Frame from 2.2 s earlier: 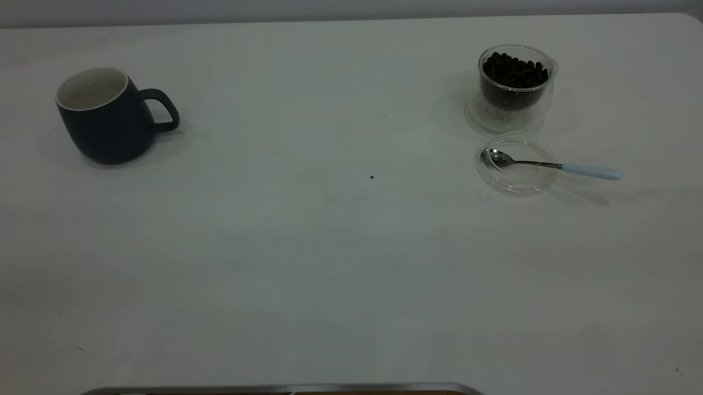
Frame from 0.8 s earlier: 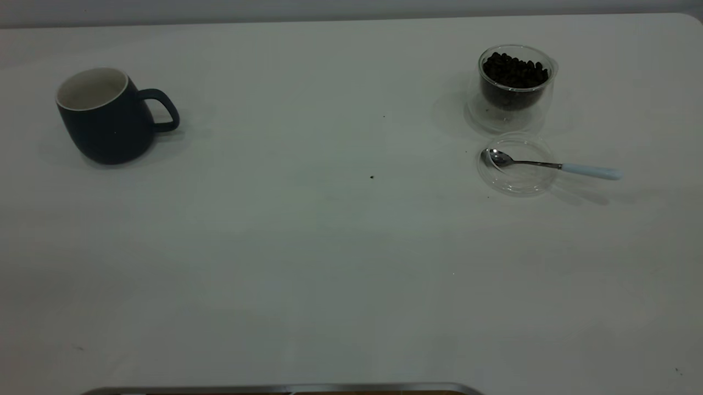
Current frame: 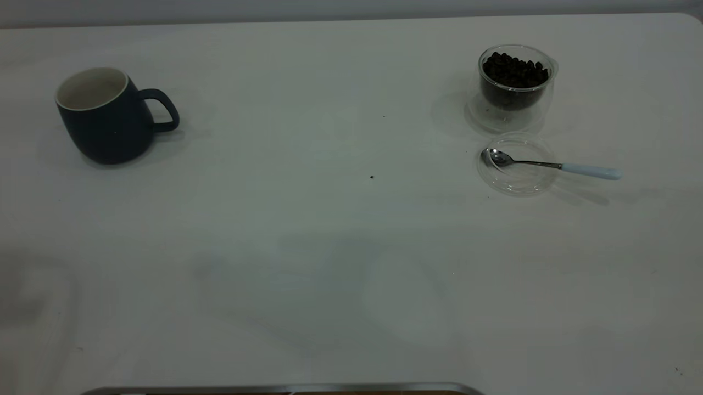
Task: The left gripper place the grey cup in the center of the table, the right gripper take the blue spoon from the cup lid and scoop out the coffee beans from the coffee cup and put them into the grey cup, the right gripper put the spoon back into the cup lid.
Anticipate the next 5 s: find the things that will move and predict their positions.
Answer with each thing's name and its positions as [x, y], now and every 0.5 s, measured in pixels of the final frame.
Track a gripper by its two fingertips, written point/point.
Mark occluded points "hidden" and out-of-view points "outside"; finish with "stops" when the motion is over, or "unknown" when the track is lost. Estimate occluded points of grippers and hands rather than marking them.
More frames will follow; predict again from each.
dark grey mug: [112, 115] [112, 115] [112, 115] [112, 115] [140, 116] [184, 116] [288, 118] [321, 121] stops
robot's left gripper: outside outside outside [8, 57]/[12, 96] [51, 83]/[47, 121] [123, 78]/[115, 116] [239, 79]/[234, 119] [248, 55]/[250, 97] outside outside outside

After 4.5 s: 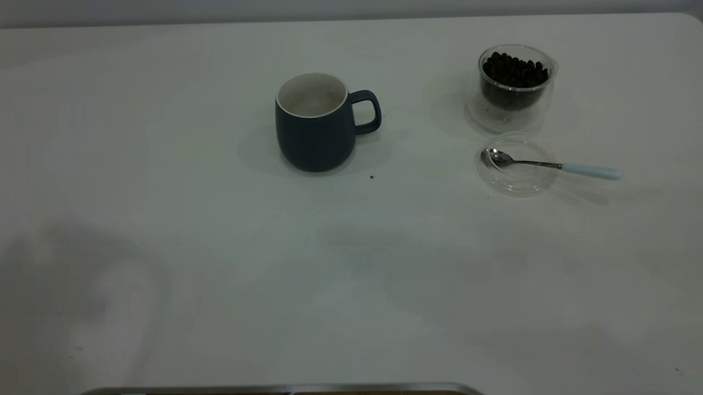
robot's right gripper: outside outside outside outside outside outside outside outside outside [657, 86]/outside outside

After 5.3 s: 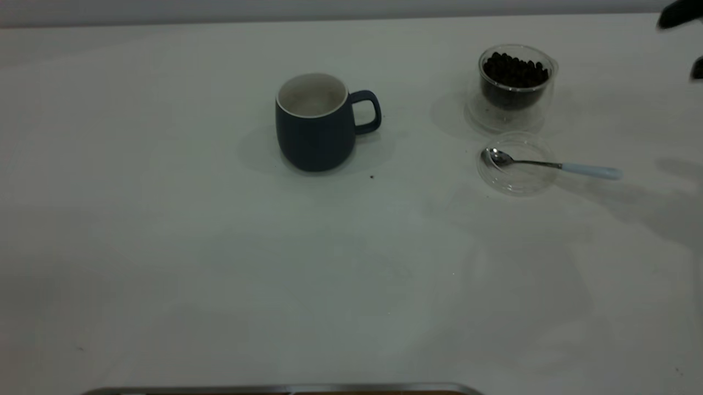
blue-handled spoon: [552, 166] [552, 166] [552, 166] [552, 166] [552, 166] [552, 166] [552, 164] [549, 158] [565, 162] [586, 138] [593, 67]
robot's right gripper: [664, 26]/[695, 76] [616, 130]/[641, 174] [612, 164]/[634, 206] [594, 171]/[611, 211] [580, 160]/[596, 197] [576, 157]/[589, 195] [571, 157]/[582, 187] [575, 168]/[579, 179] [594, 167]/[597, 175] [620, 150]/[624, 157] [630, 67]/[634, 74]

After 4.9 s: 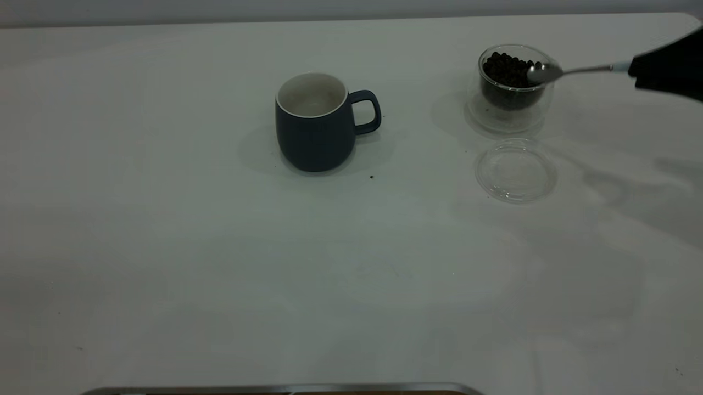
blue-handled spoon: [594, 69] [584, 55] [570, 60] [563, 67] [562, 66] [556, 72] [557, 68] [569, 43] [501, 53] [394, 57] [376, 63]
robot's right gripper: [631, 78]/[635, 86] [612, 56]/[618, 60] [587, 64]/[594, 67] [572, 76]/[578, 80] [583, 68]/[587, 74] [583, 72]/[586, 79] [585, 78]/[586, 86] [609, 53]/[609, 61] [539, 64]/[540, 72] [426, 59]/[428, 66] [392, 69]/[396, 75]

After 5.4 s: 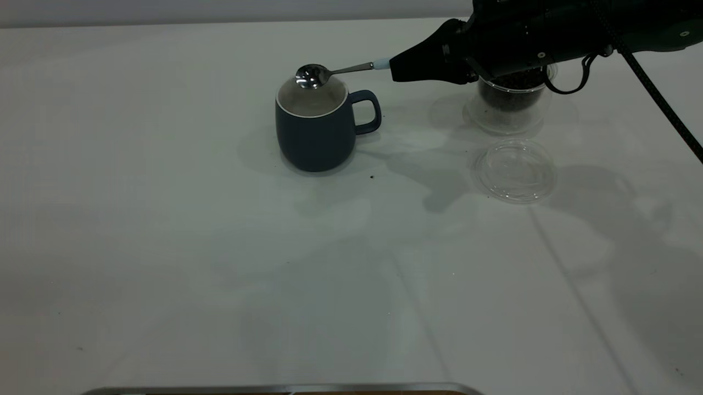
blue-handled spoon: [360, 68] [401, 49] [534, 54] [578, 114] [563, 148] [549, 163] [545, 164] [550, 170] [550, 175] stops
robot's right gripper: [395, 74]/[399, 74] [428, 30]/[433, 33] [589, 56]/[593, 64] [619, 130]/[623, 139] [595, 153]/[598, 161] [577, 174]/[579, 181] [574, 170]/[576, 177] [569, 160]/[580, 186] [607, 160]/[630, 209] outside outside

